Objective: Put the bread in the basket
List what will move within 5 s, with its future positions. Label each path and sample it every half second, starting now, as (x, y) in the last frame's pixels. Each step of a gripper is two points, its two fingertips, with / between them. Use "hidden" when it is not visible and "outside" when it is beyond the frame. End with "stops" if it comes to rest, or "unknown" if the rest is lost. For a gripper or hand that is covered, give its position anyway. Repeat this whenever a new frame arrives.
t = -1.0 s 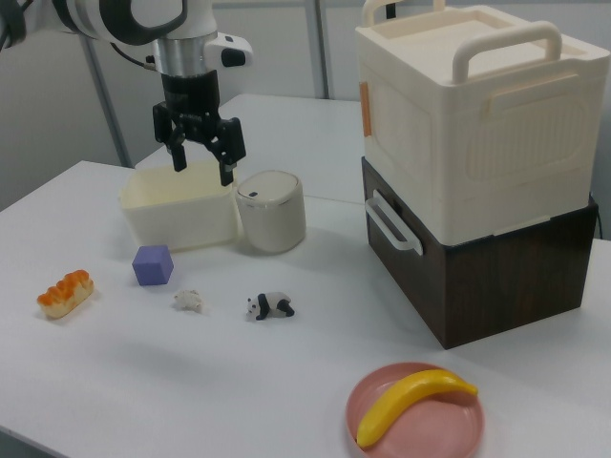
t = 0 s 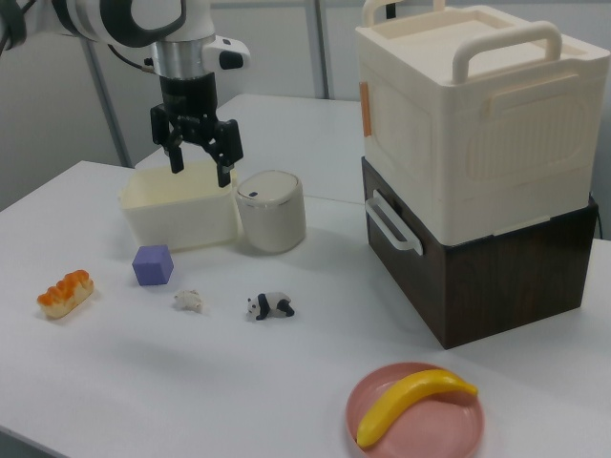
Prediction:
golden bread loaf: (66, 294) (66, 294) (66, 294) (66, 294) (66, 294) (66, 294) (66, 294) (85, 293) (108, 291) (124, 291) (129, 285)
purple cube: (153, 265) (153, 265) (153, 265) (153, 265) (153, 265) (153, 265) (153, 265) (155, 265) (158, 264) (162, 263) (165, 263)
gripper: (226, 183)/(183, 171) (222, 182)/(179, 171) (224, 185)/(181, 173) (223, 188)/(180, 177) (205, 199)/(163, 188) (150, 202)/(109, 192) (65, 248)/(32, 239) (72, 279)/(42, 272) (91, 294)/(63, 290) (129, 265)/(99, 260) (136, 270)/(106, 265)

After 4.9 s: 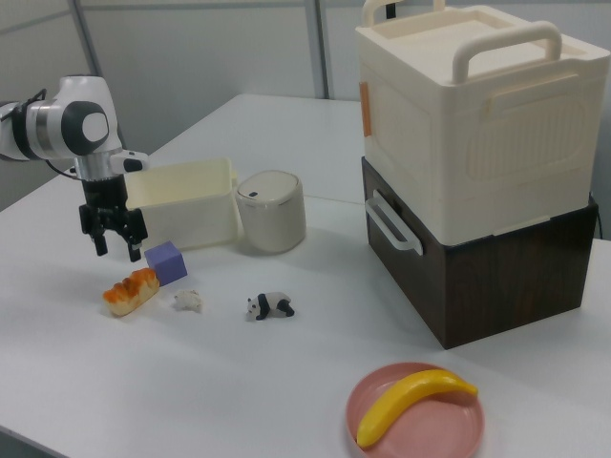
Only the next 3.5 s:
golden bread loaf: (131, 292) (124, 269) (117, 246) (121, 229) (142, 219) (163, 209) hidden hidden
gripper: (136, 260)/(105, 255) (143, 297)/(114, 292) (132, 282)/(120, 280) (140, 203)/(134, 201) (177, 189)/(174, 186) (182, 207)/(169, 187) (184, 201)/(169, 177) (165, 203)/(143, 187)

